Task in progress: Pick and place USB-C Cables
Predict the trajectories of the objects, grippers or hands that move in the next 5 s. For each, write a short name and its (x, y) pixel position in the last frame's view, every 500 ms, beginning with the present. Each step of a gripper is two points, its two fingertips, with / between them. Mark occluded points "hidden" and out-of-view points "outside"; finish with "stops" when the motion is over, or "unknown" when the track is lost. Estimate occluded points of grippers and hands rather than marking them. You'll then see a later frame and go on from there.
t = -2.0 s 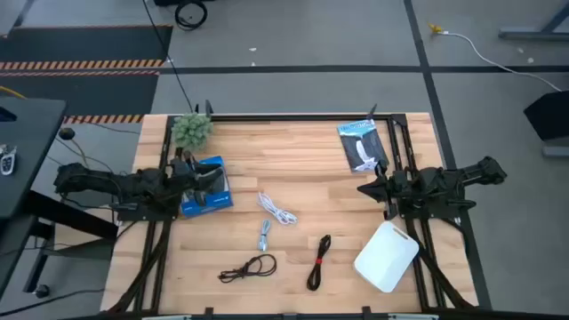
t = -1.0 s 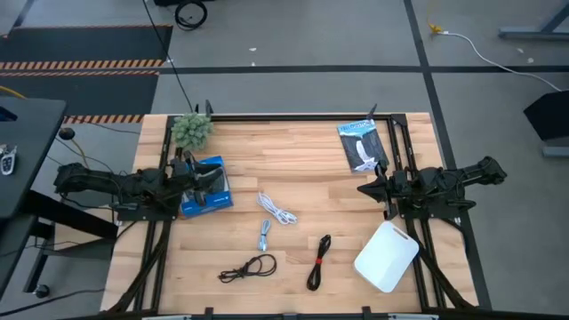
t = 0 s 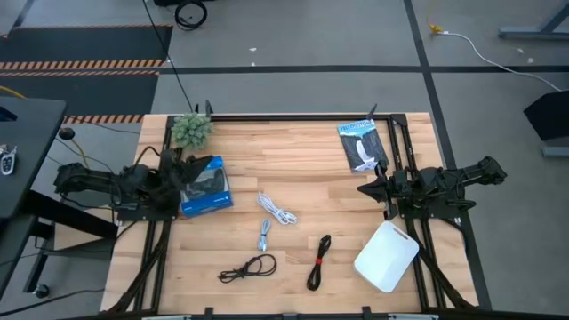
robot's left gripper: (214, 157)/(212, 159) (202, 143)/(199, 143) (186, 116)/(183, 119) (190, 85)/(189, 90) (253, 98)/(254, 104) (273, 104)/(273, 109) (304, 136)/(305, 141) (306, 176)/(309, 184) (289, 197)/(290, 207) (262, 222)/(262, 232) (249, 246)/(250, 259)

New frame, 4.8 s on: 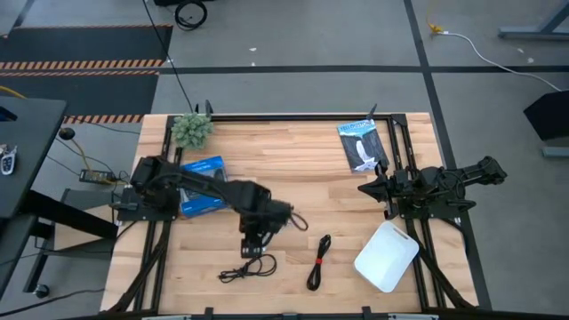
loosely coiled black cable: (249, 268) (249, 268) (249, 268) (249, 268) (249, 268) (249, 268) (249, 270) (245, 274) (254, 271) (279, 253) (317, 205)
robot's left gripper: (253, 239)/(253, 250) (242, 259)/(246, 278) (229, 258)/(232, 277) (231, 262)/(237, 276) (247, 255)/(251, 271) (246, 255)/(250, 272) (244, 259)/(249, 275) (245, 266)/(247, 273) (258, 273)/(258, 275) (283, 251)/(284, 253) (326, 201)/(327, 204)
robot's right gripper: (358, 187)/(358, 187) (358, 187)/(358, 187) (358, 187)/(358, 187) (358, 187)/(358, 187) (358, 187)/(358, 187) (358, 187)/(358, 187) (358, 187)/(358, 187) (358, 187)/(358, 187) (358, 187)/(358, 187) (358, 187)/(358, 187) (385, 150)/(385, 150)

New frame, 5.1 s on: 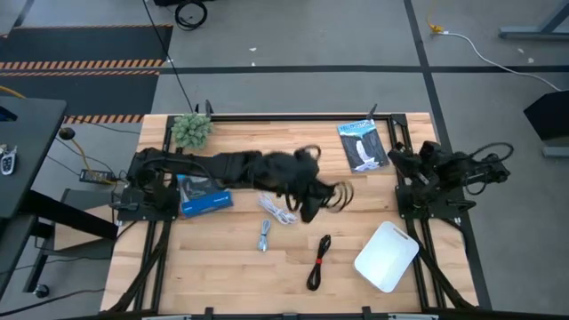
loosely coiled black cable: (325, 195) (332, 154) (336, 132) (336, 132) (335, 122) (337, 123) (338, 125) (339, 125) (358, 151) (372, 189) (381, 230)
robot's left gripper: (334, 190)/(335, 193) (346, 148)/(346, 150) (344, 128)/(345, 129) (344, 131)/(345, 132) (343, 119)/(344, 121) (346, 117)/(346, 120) (347, 119)/(347, 122) (346, 119)/(347, 124) (331, 116)/(331, 128) (316, 119)/(316, 128) (314, 118)/(314, 126)
robot's right gripper: (389, 152)/(389, 152) (381, 123)/(381, 122) (383, 105)/(383, 105) (345, 130)/(348, 120) (347, 143)/(353, 119) (332, 145)/(339, 122) (324, 145)/(330, 123) (327, 138)/(330, 129) (349, 152)/(349, 143) (375, 207)/(372, 199) (387, 238)/(382, 230)

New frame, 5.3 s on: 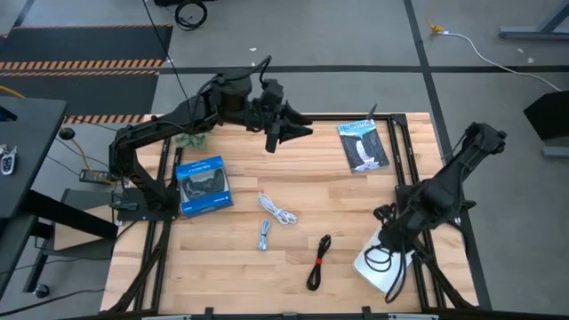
robot's left gripper: (312, 123)/(312, 131) (309, 128)/(310, 136) (309, 128)/(310, 136) (309, 128)/(310, 136) (309, 128)/(310, 136) (306, 132)/(307, 140) (286, 165)/(288, 173) (279, 182)/(282, 191) (275, 194)/(276, 205) (273, 198)/(267, 210) (269, 203)/(266, 208)
robot's right gripper: (394, 253)/(388, 246) (397, 257)/(393, 250) (395, 257)/(391, 250) (392, 264)/(388, 256) (399, 270)/(391, 253) (387, 265)/(379, 247) (369, 255)/(364, 238) (354, 241)/(349, 224) (358, 236)/(354, 219) (355, 226)/(353, 209) (354, 225)/(353, 208)

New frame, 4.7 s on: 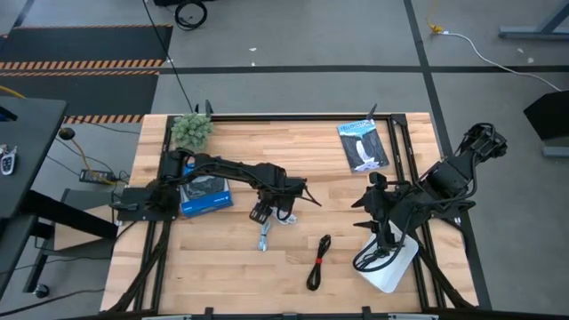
coiled white cable: (277, 209) (280, 201) (303, 169) (330, 136) (344, 135) (348, 142) (356, 152) (370, 184) (382, 228) (388, 259) (393, 263)
robot's left gripper: (271, 200)/(266, 210) (266, 202)/(266, 203) (291, 180)/(291, 181) (329, 141)/(329, 142) (340, 148)/(340, 149) (341, 151)/(342, 152) (335, 147)/(339, 158) (319, 143)/(323, 154) stops
robot's right gripper: (354, 225)/(353, 208) (355, 225)/(354, 208) (362, 198)/(360, 180) (355, 160)/(357, 137) (340, 153)/(341, 129) (337, 141)/(337, 128) (340, 143)/(340, 140) (361, 196)/(359, 192) (378, 234)/(376, 231) (388, 264)/(385, 262) (392, 271)/(388, 269)

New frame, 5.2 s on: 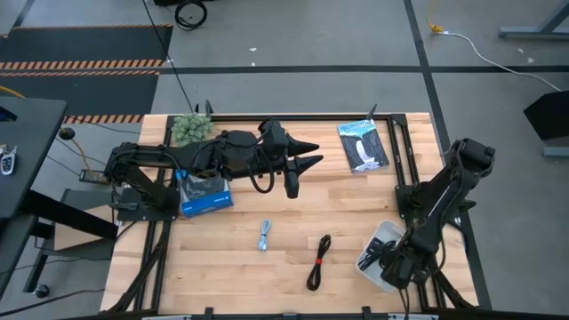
small light blue cable: (264, 236) (264, 236) (264, 236) (264, 236) (264, 236) (264, 236) (264, 236) (264, 236) (264, 236) (262, 236) (292, 216)
robot's left gripper: (319, 146)/(322, 156) (319, 148)/(322, 157) (305, 186)/(309, 194) (309, 227)/(317, 237) (298, 240)/(306, 250) (261, 231)/(267, 238) (252, 228)/(257, 232) (257, 232)/(269, 237) (254, 235)/(261, 239) (255, 241)/(255, 241) (289, 220)/(289, 220)
robot's right gripper: (392, 272)/(388, 269) (392, 276)/(384, 269) (391, 271)/(379, 258) (365, 226)/(362, 208) (357, 216)/(356, 199) (354, 221)/(354, 203) (354, 221)/(354, 204) (353, 222)/(353, 204) (352, 222)/(352, 205) (352, 222)/(352, 205) (338, 217)/(338, 203)

